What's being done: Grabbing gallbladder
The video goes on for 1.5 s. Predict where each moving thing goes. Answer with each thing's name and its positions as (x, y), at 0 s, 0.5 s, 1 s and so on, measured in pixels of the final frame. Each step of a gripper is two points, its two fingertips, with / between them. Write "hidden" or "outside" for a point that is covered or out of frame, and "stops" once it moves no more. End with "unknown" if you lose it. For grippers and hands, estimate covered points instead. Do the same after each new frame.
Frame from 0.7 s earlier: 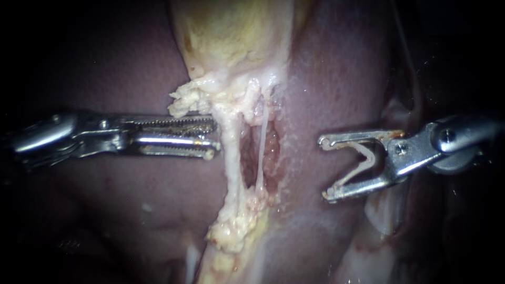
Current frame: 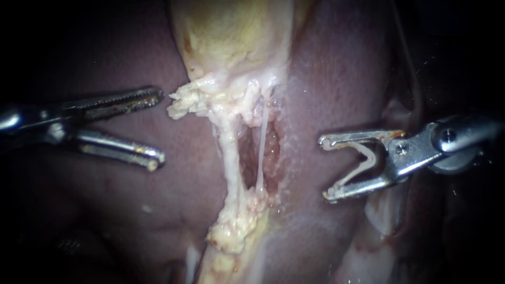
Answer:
yellowish gallbladder: (232, 49) (234, 47) (234, 46) (223, 43)
left gripper: (162, 95)/(163, 160) (194, 75)/(209, 124) (208, 85)/(210, 93) (174, 65)/(176, 73)

